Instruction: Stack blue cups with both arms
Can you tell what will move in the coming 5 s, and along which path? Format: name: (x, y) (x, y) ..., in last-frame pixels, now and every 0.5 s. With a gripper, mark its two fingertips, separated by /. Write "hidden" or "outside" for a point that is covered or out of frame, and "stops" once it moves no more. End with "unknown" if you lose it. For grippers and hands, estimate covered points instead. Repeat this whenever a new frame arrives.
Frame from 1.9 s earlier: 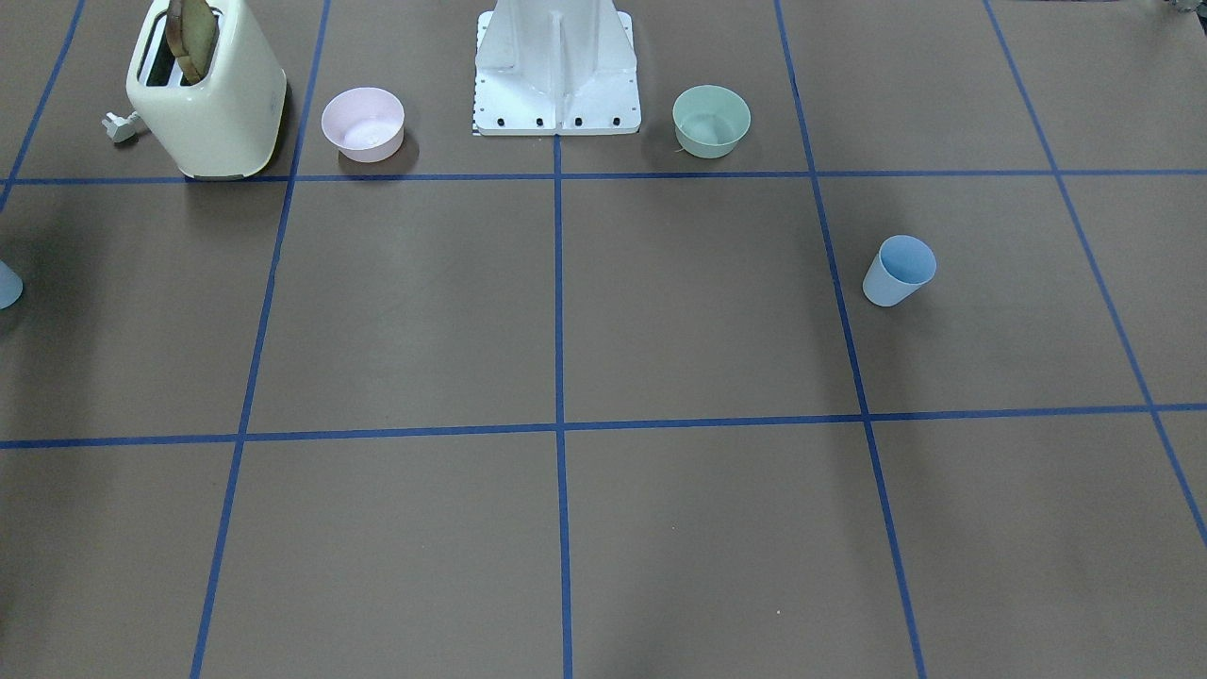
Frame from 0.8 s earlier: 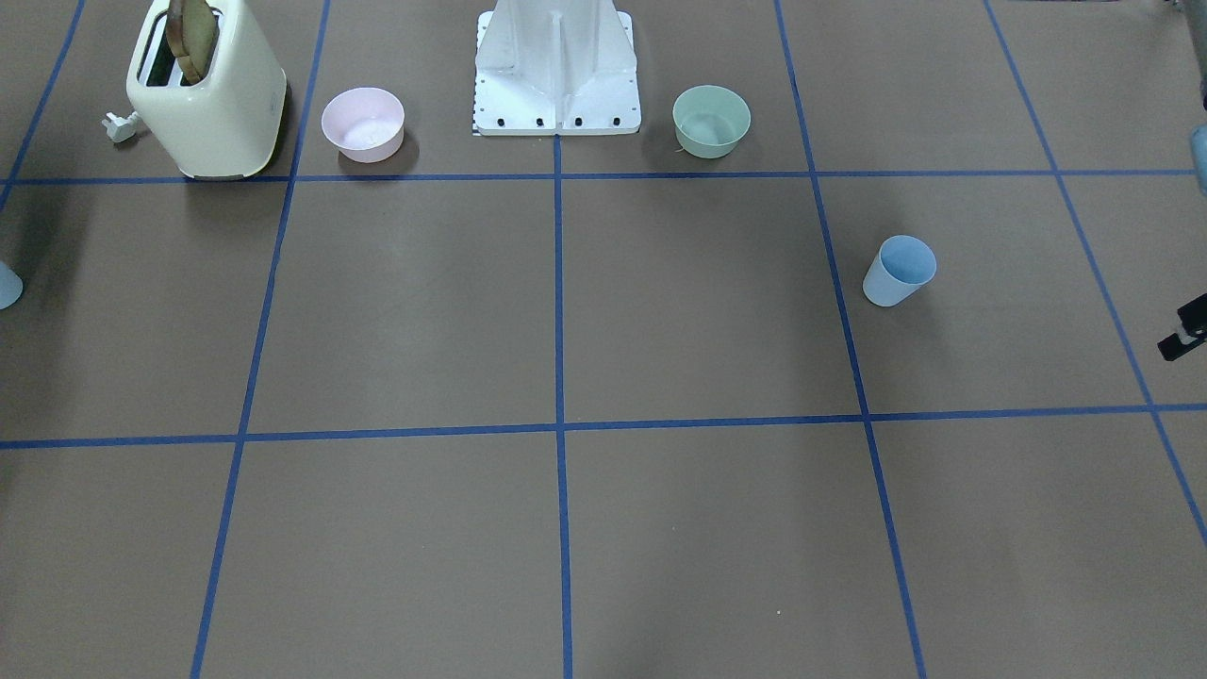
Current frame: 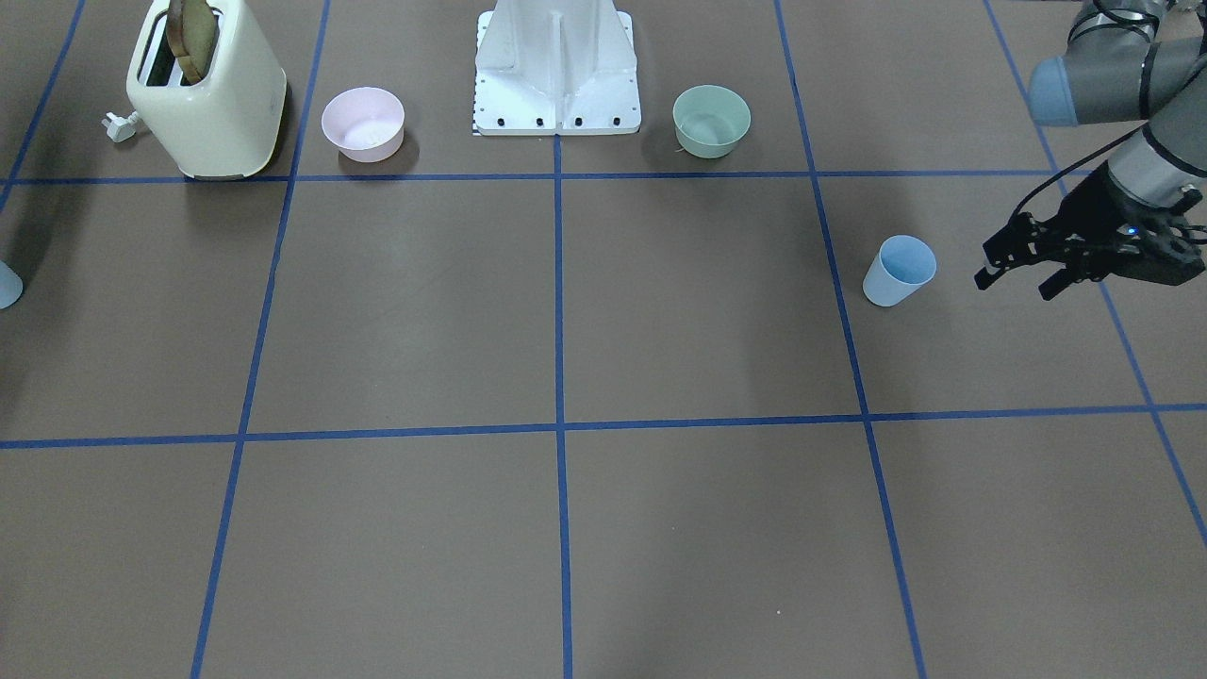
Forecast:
light blue cup: (900, 270) (900, 270) (900, 270) (900, 270) (896, 269) (858, 267) (821, 264) (785, 264) (750, 269) (715, 274) (705, 277)
robot's left gripper: (1037, 295)/(977, 285) (973, 273)/(917, 262) (954, 271)/(899, 259) (948, 273)/(897, 262) (918, 275)/(914, 274) (890, 270)/(889, 269) (829, 273)/(828, 273) (771, 269)/(770, 269) (755, 274)/(753, 274) (734, 281)/(732, 280) (725, 286)/(723, 286)

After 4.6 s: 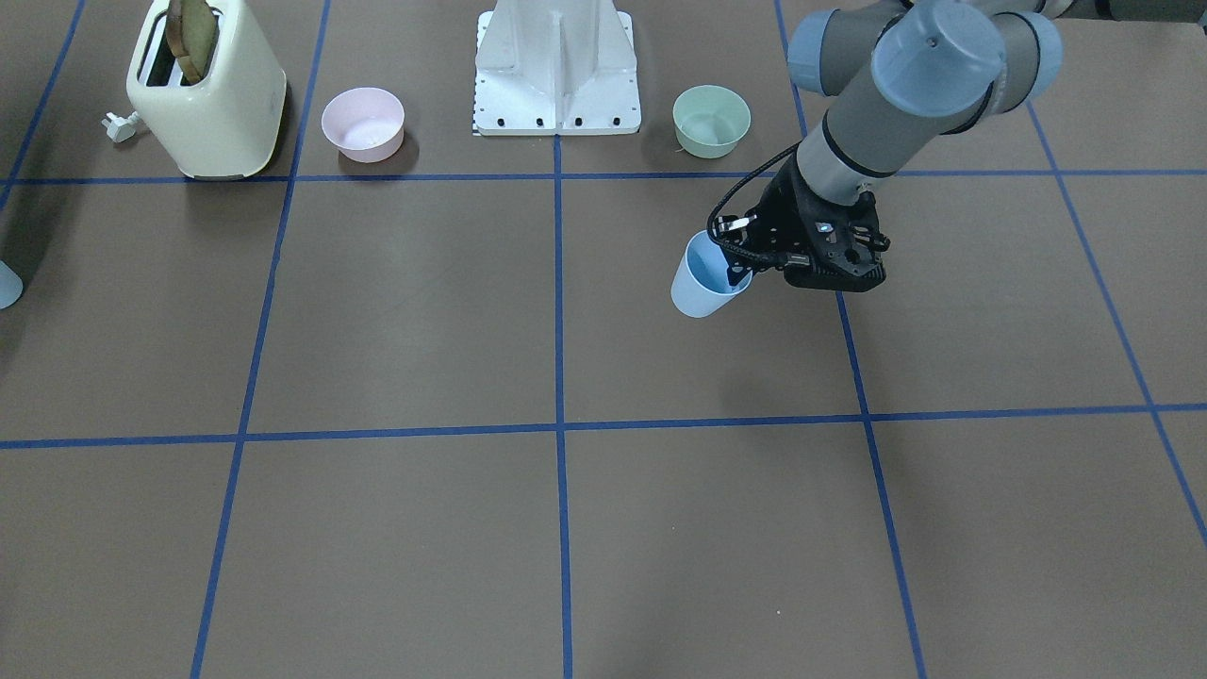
light blue cup: (709, 275) (705, 278) (700, 280) (683, 290) (653, 307) (624, 315) (595, 315) (574, 314) (568, 311) (563, 309) (558, 307)
light blue cup: (0, 281) (0, 281) (0, 281) (0, 289) (0, 306) (1, 332) (3, 367) (7, 392) (18, 396) (33, 398) (75, 392)
robot's left gripper: (732, 282)/(729, 281) (725, 286)/(723, 286) (724, 287)/(722, 286) (719, 290)/(717, 290) (687, 310)/(685, 310) (641, 326)/(639, 326) (612, 326)/(610, 326) (600, 315)/(598, 315) (596, 311)/(594, 310) (591, 308)/(589, 308) (609, 306)/(564, 303)

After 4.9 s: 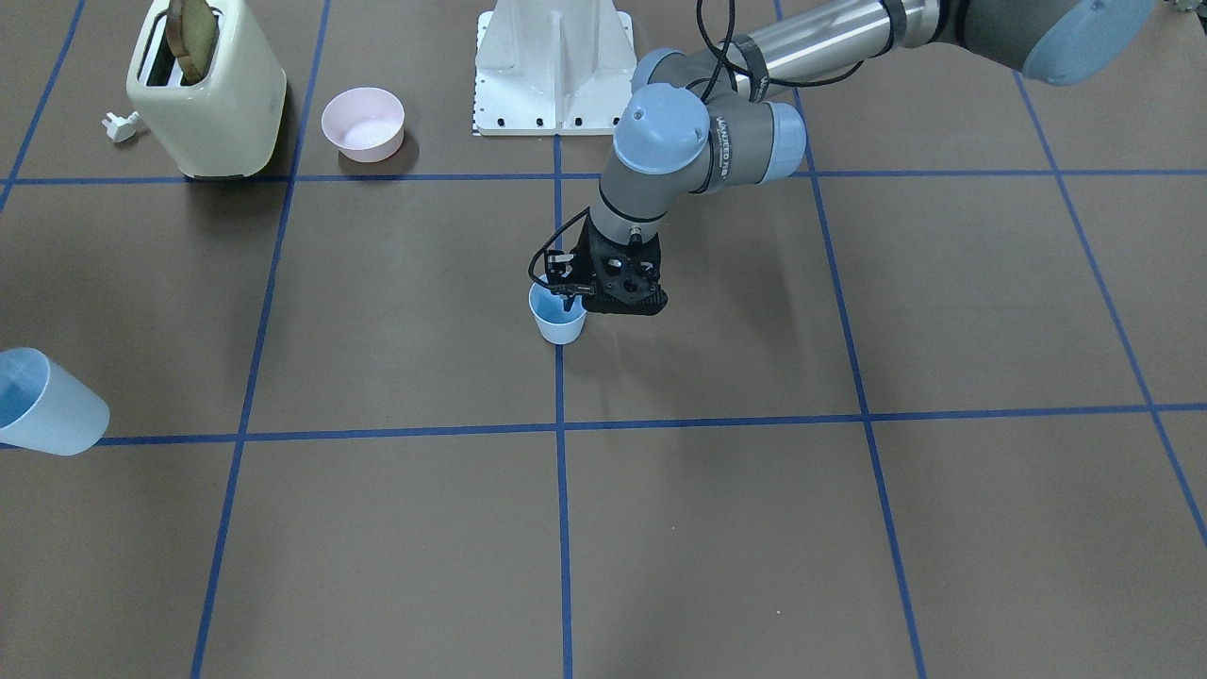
light blue cup: (43, 400) (163, 370) (283, 339) (402, 309) (455, 299) (504, 289) (546, 281) (553, 278) stops
robot's left gripper: (599, 308)/(575, 306) (643, 312)/(577, 303) (788, 358)/(718, 343) (966, 393)/(892, 373) (1091, 394)/(1015, 370) (1179, 399)/(1103, 373) outside/(1143, 374) stops
robot's right gripper: outside (61, 380)/(58, 380) (248, 332)/(246, 331) (373, 292)/(371, 292) (454, 267)/(452, 266) (494, 261)/(492, 261) (520, 265)/(517, 264) (529, 262)/(527, 262) stops

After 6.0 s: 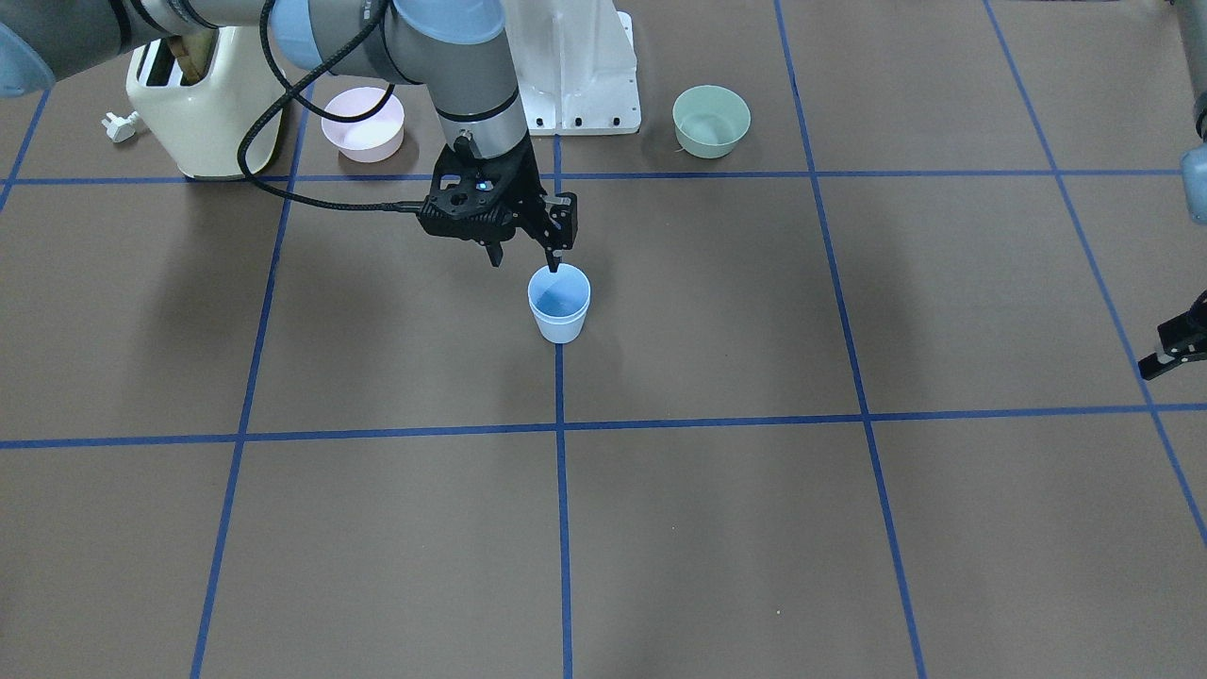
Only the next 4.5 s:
robot's left gripper: outside/(1143, 374) outside/(1143, 372) outside/(1148, 366) outside/(1178, 364) outside outside outside stops
robot's right gripper: (548, 268)/(489, 263) (420, 319)/(338, 319) (159, 354)/(65, 363) outside outside outside outside outside stops

